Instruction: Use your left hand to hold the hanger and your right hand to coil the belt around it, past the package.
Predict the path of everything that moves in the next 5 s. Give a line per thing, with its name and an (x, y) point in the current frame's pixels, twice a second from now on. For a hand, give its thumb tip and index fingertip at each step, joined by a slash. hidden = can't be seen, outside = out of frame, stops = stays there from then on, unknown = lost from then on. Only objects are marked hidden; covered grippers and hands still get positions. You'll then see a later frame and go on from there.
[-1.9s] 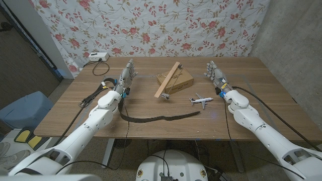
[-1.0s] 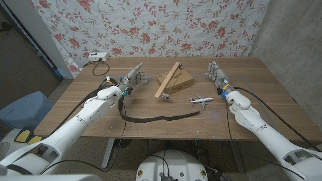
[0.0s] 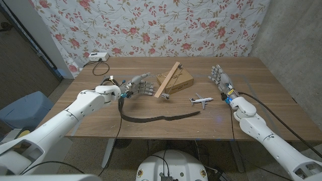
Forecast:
wooden clip hanger: (169, 81) (169, 81) (170, 81) (171, 82) (172, 82) (172, 82) (173, 81) (177, 80) (181, 79) stops
brown cardboard box: (175, 80) (175, 80) (175, 80) (176, 80) (177, 80) (177, 80) (177, 80) (180, 78) stops
left robot hand: (150, 73)/(153, 83) (156, 78)/(159, 87) (162, 82)/(163, 90) (167, 85)/(166, 91) (169, 85)/(168, 93) (169, 87)/(168, 93) (171, 87)/(170, 92) (176, 85)/(176, 90) (179, 82)/(181, 90) (183, 84)/(184, 94) (182, 84)/(184, 91)
right robot hand: (218, 65)/(209, 77) (221, 68)/(212, 79) (224, 70)/(214, 81) stops

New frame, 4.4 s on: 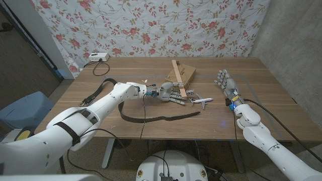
wooden clip hanger: (181, 79) (180, 78) (180, 76) (182, 74) (188, 66) (189, 63) (185, 63) (183, 63) stops
left robot hand: (183, 84)/(184, 94) (182, 84)/(184, 92) (182, 84)/(183, 89) (182, 82)/(183, 85) (183, 75)/(182, 74) (182, 70)/(178, 67) (176, 68)/(171, 64) (172, 69)/(167, 63) (170, 69)/(166, 62) (170, 67)/(166, 61) (169, 66)/(165, 60)
right robot hand: (224, 70)/(215, 81) (225, 70)/(216, 81) (227, 71)/(216, 82) (227, 71)/(217, 82) (227, 71)/(216, 82) (224, 70)/(216, 81) (213, 74)/(210, 76) (199, 82)/(200, 77) (187, 92)/(190, 85) (178, 102)/(183, 92) (174, 108)/(178, 96)

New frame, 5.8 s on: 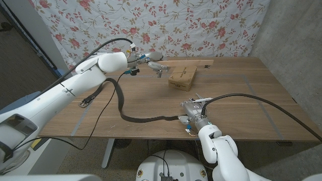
wooden clip hanger: (183, 64) (183, 65) (183, 65) (183, 65) (183, 66) (182, 66) (181, 64) (180, 67) (179, 69) (178, 71) (178, 72)
dark belt with metal buckle: (130, 106) (130, 106) (130, 105) (130, 105) (131, 102) (134, 97) (140, 92) (144, 89) (149, 86) (152, 85) (157, 83)
left robot hand: (168, 68)/(166, 61) (168, 68)/(166, 60) (169, 68)/(167, 60) (170, 68)/(168, 61) (170, 69)/(168, 61) (168, 70)/(166, 62) (168, 69)/(165, 62) (166, 72)/(163, 64) (164, 75)/(162, 66) (164, 78)/(163, 68) (162, 78)/(161, 68)
right robot hand: (179, 117)/(181, 104) (182, 118)/(182, 108) (184, 118)/(184, 112) (186, 115)/(184, 111) (188, 105)/(186, 101) (196, 89)/(194, 86) (202, 73)/(198, 69) (202, 60)/(199, 56) (202, 47)/(200, 42) (201, 33)/(199, 29) (201, 17)/(199, 13)

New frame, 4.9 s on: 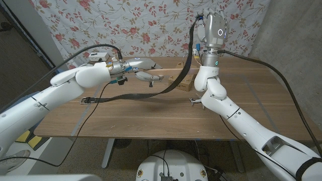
wooden clip hanger: (178, 72) (178, 72) (178, 71) (177, 68) (177, 68) (177, 60) (179, 52) (181, 48) (180, 39) (177, 26) (180, 31)
dark belt with metal buckle: (155, 84) (164, 79) (174, 72) (177, 76) (180, 79) (185, 80) (191, 76) (194, 70) (192, 63) (183, 60) (181, 66)
left robot hand: (163, 78)/(162, 68) (162, 78)/(161, 68) (162, 77)/(160, 67) (160, 73)/(158, 63) (159, 72)/(157, 62) (158, 66)/(151, 57) (160, 61)/(149, 53) (161, 59)/(149, 53) (160, 53)/(147, 48) (157, 47)/(148, 40) (160, 47)/(151, 40)
right robot hand: (201, 20)/(198, 16) (204, 6)/(203, 2) (210, 0)/(208, 0) (216, 10)/(217, 6) (223, 17)/(224, 13) (225, 21)/(226, 16) (227, 15)/(228, 10) (228, 4)/(230, 1) (219, 2)/(220, 1) (213, 12)/(214, 8) (211, 32)/(212, 27)

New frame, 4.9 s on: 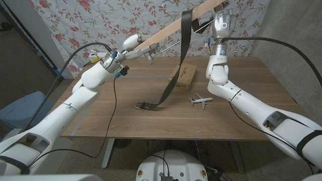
wooden clip hanger: (179, 27) (184, 42) (186, 42) (188, 41) (191, 41) (194, 42) (197, 44) (199, 48) stops
dark belt with metal buckle: (180, 62) (185, 75) (188, 75) (190, 74) (192, 74) (196, 74) (200, 74) (205, 71) (213, 69) (226, 69) (234, 69)
left robot hand: (158, 45)/(150, 38) (166, 51)/(156, 44) (168, 50)/(158, 43) (170, 48)/(161, 41) (173, 48)/(164, 41) (176, 49)/(167, 41) (178, 50)/(169, 42) (179, 53)/(170, 45) (180, 54)/(171, 46) (182, 54)/(173, 46) (182, 54)/(174, 46)
right robot hand: (210, 25)/(211, 20) (212, 51)/(214, 46) (218, 65)/(219, 61) (224, 80)/(225, 76) (223, 90)/(223, 86) (226, 93)/(228, 89) (234, 91)/(237, 87) (251, 81)/(255, 75) (267, 77)/(271, 70) (276, 82)/(282, 74) (281, 81)/(288, 72)

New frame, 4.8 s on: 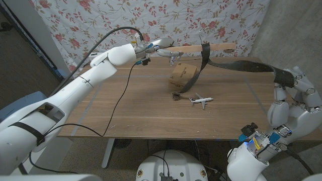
wooden clip hanger: (199, 49) (200, 52) (197, 57) (195, 61) (196, 63) (198, 65) (198, 66) (195, 64) (195, 57) (196, 49) (198, 47)
dark belt with metal buckle: (232, 70) (237, 67) (225, 59) (212, 52) (212, 53) (213, 56) (214, 57) (212, 62) (211, 62) stops
left robot hand: (182, 54)/(174, 46) (183, 55)/(175, 47) (181, 60)/(173, 52) (179, 64)/(171, 56) (179, 66)/(171, 58) (179, 69)/(175, 61) (178, 70)/(176, 61) (176, 69)/(172, 60) (174, 64)/(167, 56) (174, 58)/(164, 51) (176, 54)/(169, 47)
right robot hand: (279, 84)/(286, 75) (286, 76)/(293, 67) (271, 32)/(280, 28) (250, 0)/(258, 0) (239, 0)/(243, 0) (237, 2)/(237, 0) (230, 12)/(230, 6) (229, 27)/(231, 21) (232, 40)/(234, 35) (233, 53)/(234, 48) (226, 63)/(223, 58)

